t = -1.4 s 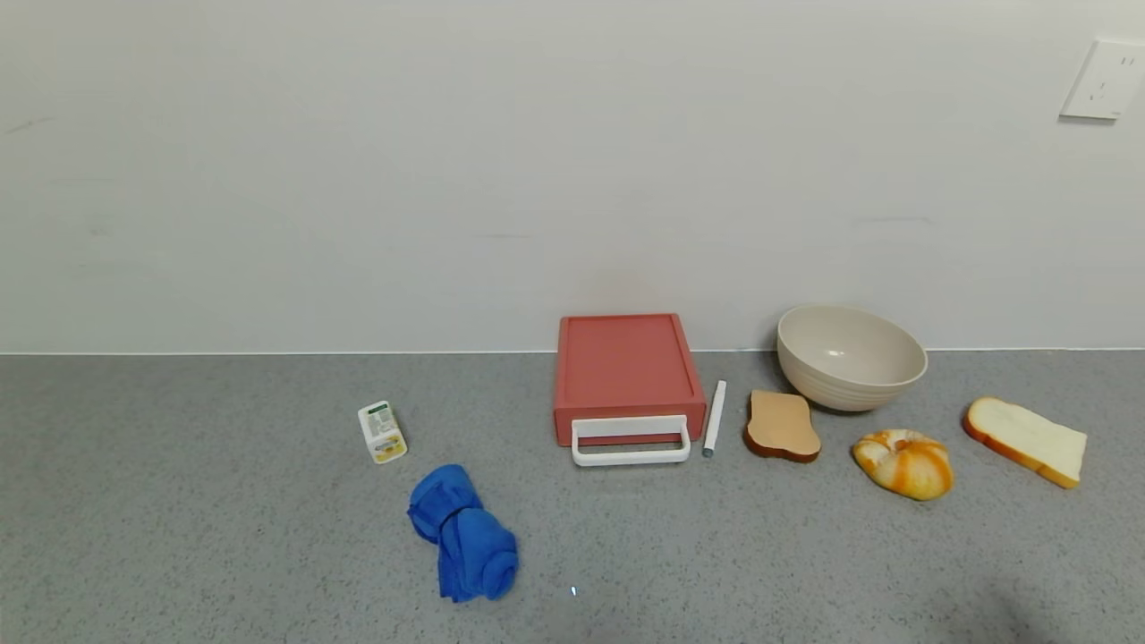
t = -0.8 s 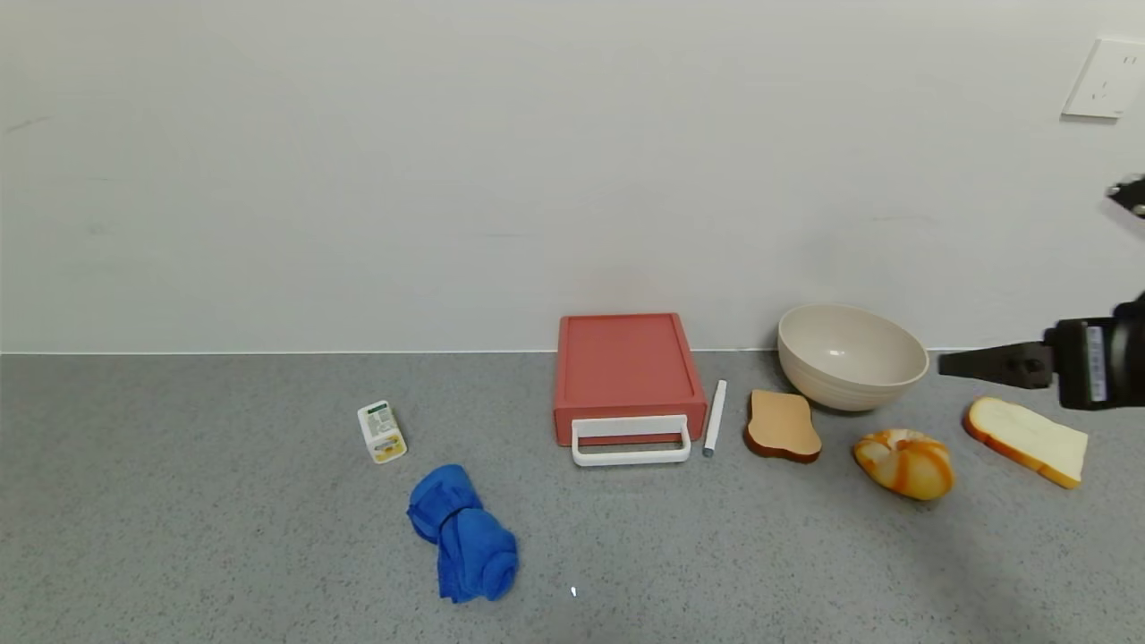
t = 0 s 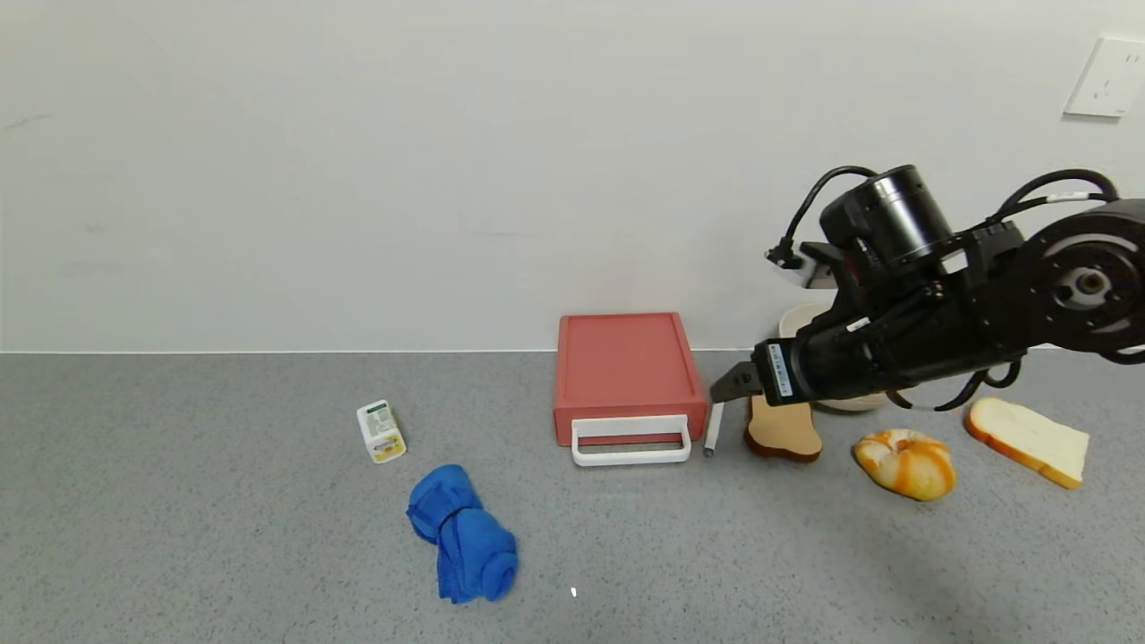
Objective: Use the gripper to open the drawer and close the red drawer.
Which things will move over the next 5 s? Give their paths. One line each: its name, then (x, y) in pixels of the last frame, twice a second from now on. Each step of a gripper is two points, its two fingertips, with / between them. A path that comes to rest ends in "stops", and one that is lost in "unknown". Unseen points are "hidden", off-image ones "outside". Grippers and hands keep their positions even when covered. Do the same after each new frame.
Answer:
robot's right gripper: (711, 395)/(791, 388) (661, 423)/(709, 415) (655, 431)/(660, 430) (664, 440)/(668, 437) (674, 426)/(676, 422) (665, 434)/(667, 430) (667, 438)/(669, 435) (663, 437)/(666, 434) (662, 443)/(664, 441) (665, 457)/(667, 455) (672, 476)/(674, 473)

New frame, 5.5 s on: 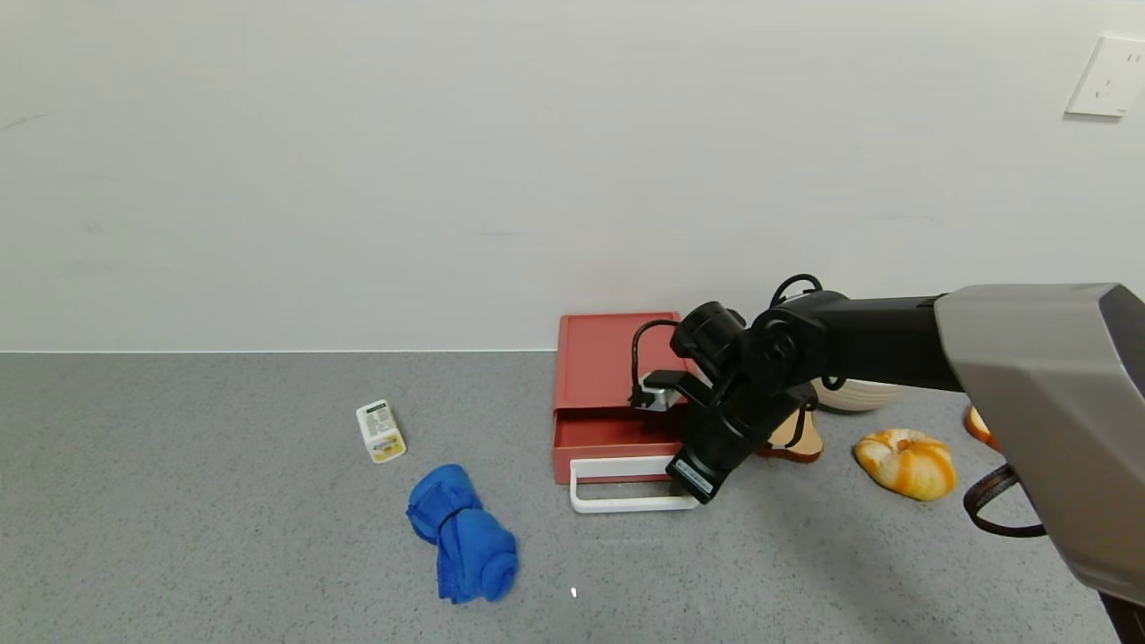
red drawer with white handle: (632, 426) (633, 444) (634, 463) (635, 482) (635, 494) stops
robot's right gripper: (674, 494)/(677, 491) (673, 514)/(676, 511) (679, 541)/(681, 538) (692, 571)/(694, 567) (695, 587)/(697, 582) (714, 585)/(716, 580) (809, 551)/(811, 545) (874, 492)/(877, 488) (895, 503)/(898, 499) (897, 502)/(900, 498) (825, 481)/(830, 478)

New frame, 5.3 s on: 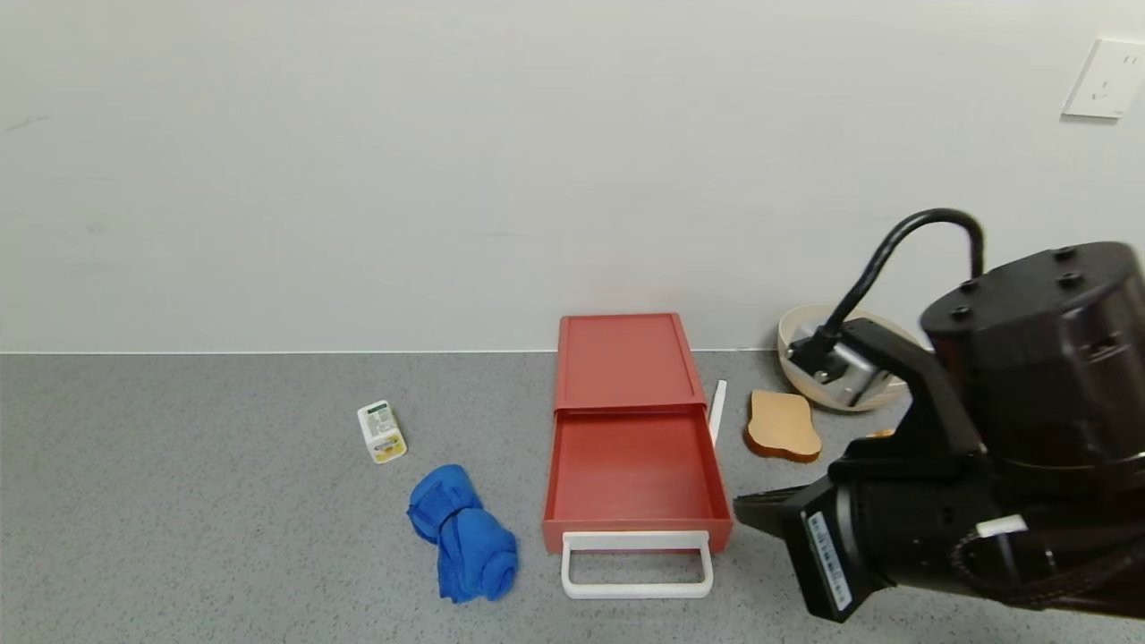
red drawer with white handle: (635, 492) (635, 492) (635, 492) (635, 492) (635, 492) (635, 489) (635, 477) (635, 453) (633, 438) (632, 423) (630, 408)
robot's right gripper: (739, 511)/(745, 508) (654, 559)/(660, 556) (615, 576)/(621, 573) (613, 579)/(618, 577) (613, 566)/(619, 563) (614, 549)/(619, 547) (619, 529)/(624, 527) (626, 500)/(631, 498) (619, 477)/(623, 475) (609, 459)/(613, 457) (608, 441)/(612, 440)

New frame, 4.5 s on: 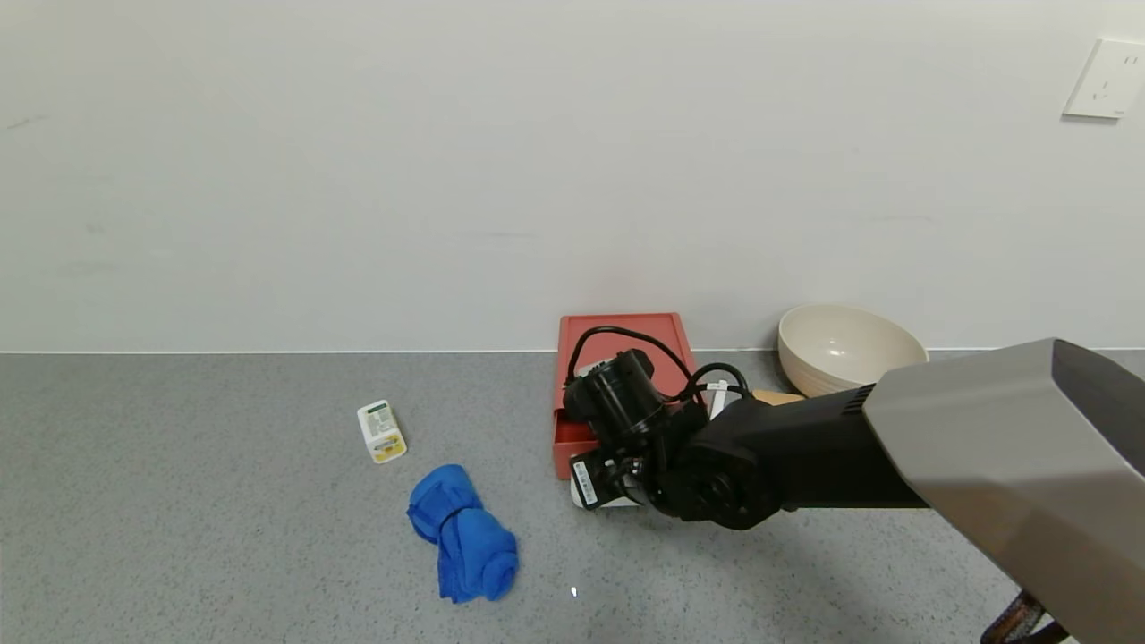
red drawer with white handle: (632, 422) (630, 407) (628, 393) stops
robot's right gripper: (609, 458)/(613, 456) (608, 440)/(612, 438) (607, 426)/(611, 425) (607, 429)/(611, 428) (606, 404)/(610, 402) (662, 387)/(666, 384) (814, 372)/(818, 369) (918, 401)/(955, 378) (1054, 459)/(1119, 411) outside outside

